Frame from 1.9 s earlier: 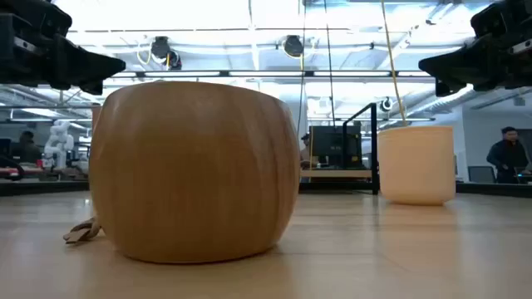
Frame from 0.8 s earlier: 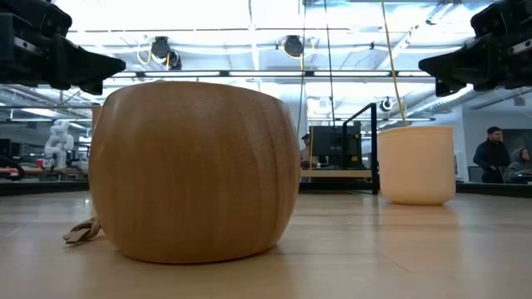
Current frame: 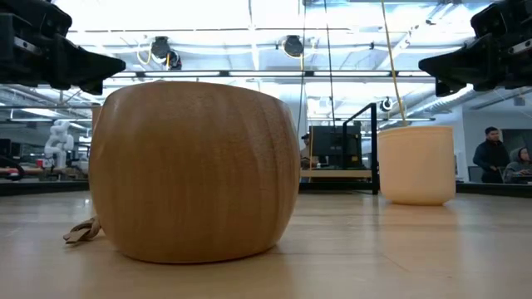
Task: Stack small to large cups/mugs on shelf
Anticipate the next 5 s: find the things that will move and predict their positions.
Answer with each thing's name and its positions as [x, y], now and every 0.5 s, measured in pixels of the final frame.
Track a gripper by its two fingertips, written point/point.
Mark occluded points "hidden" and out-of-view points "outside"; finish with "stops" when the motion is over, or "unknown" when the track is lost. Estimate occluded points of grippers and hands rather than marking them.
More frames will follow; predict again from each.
robot's left gripper: [125, 67]/[123, 65] [125, 67]/[123, 65] [125, 67]/[123, 65] [125, 67]/[123, 65] [125, 65]/[123, 64] [121, 63]/[118, 62] [113, 27]/[113, 27] outside outside outside outside
robot's right gripper: [420, 79]/[420, 79] [420, 79]/[420, 79] [420, 79]/[420, 79] [420, 79]/[420, 79] [420, 79]/[420, 79] [420, 78]/[420, 78] [420, 78]/[420, 78] [420, 78]/[420, 78] [419, 77]/[419, 77] [419, 71]/[419, 71] [412, 30]/[412, 30]

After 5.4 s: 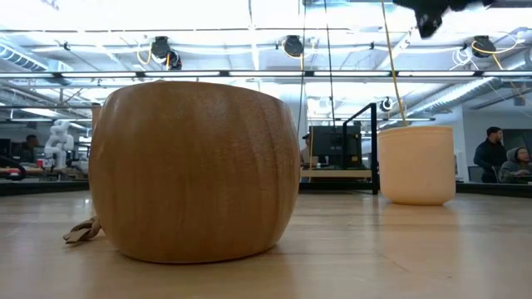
tall pink cup: [121, 154] [121, 154] [121, 154] [121, 154] [121, 154] [121, 154] [121, 154] [121, 154] [121, 154] [123, 154] [128, 131]
robot's left gripper: outside outside outside [158, 0]/outside [137, 14]/[117, 1] [118, 32]/[85, 23] [124, 57]/[100, 51] [119, 84]/[95, 79] [122, 105]/[101, 104] [114, 122]/[101, 122] [108, 112]/[107, 112]

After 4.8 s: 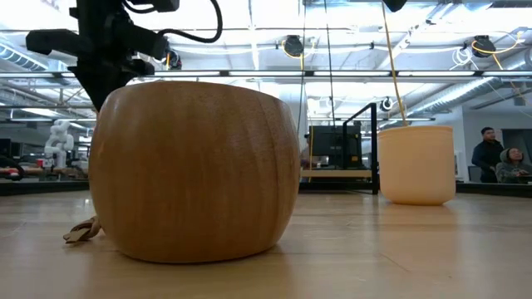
tall pink cup: [125, 154] [133, 96] [164, 14] [178, 0] [181, 0] [183, 0] [184, 0] [190, 0] [197, 0] [199, 0] [214, 0]
robot's left gripper: [110, 121]/[109, 121] [115, 61]/[114, 61] outside outside outside outside outside outside outside outside outside
robot's right gripper: outside outside outside outside outside outside outside outside outside [330, 0]/[330, 1] outside/[305, 2]

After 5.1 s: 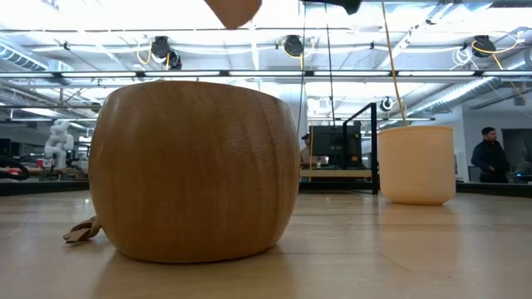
tall pink cup: [218, 0] [230, 0] [240, 0] [250, 0] [250, 0] [255, 0] [273, 0] [289, 0] [291, 0] [289, 0] [287, 0]
robot's left gripper: outside outside outside outside outside outside outside outside [264, 16]/[265, 6] [272, 13]/outside [277, 6]/outside
robot's right gripper: outside outside outside/[248, 1] outside/[247, 0] outside outside outside/[277, 7] outside outside outside outside

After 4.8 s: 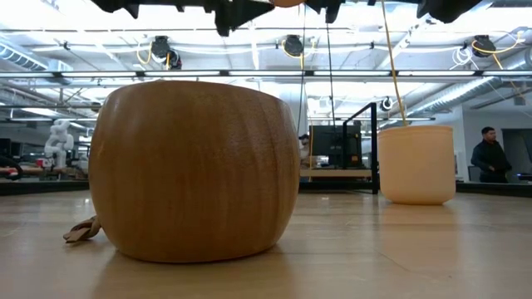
robot's left gripper: [275, 6]/outside [288, 4]/outside [291, 6]/outside outside outside [292, 0]/outside [290, 3]/outside outside outside stops

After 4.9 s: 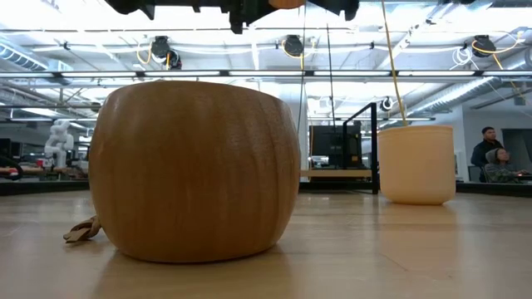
tall pink cup: [288, 0] [288, 0] [288, 1] [287, 4] [286, 5] [284, 7] [294, 13] [318, 35] [321, 81] [324, 120] [319, 129]
robot's left gripper: outside [290, 5]/outside [288, 14]/outside [286, 29]/[290, 7] [286, 28]/[290, 7] [286, 30]/[289, 11] [283, 32]/[292, 7] [270, 34]/[282, 15] [274, 14]/outside [268, 17]/[270, 2] [267, 18]/[268, 4]
robot's right gripper: outside outside outside outside outside outside outside [318, 3]/[318, 3] [316, 58]/[316, 58] [320, 98]/[320, 98] [309, 100]/[309, 100]

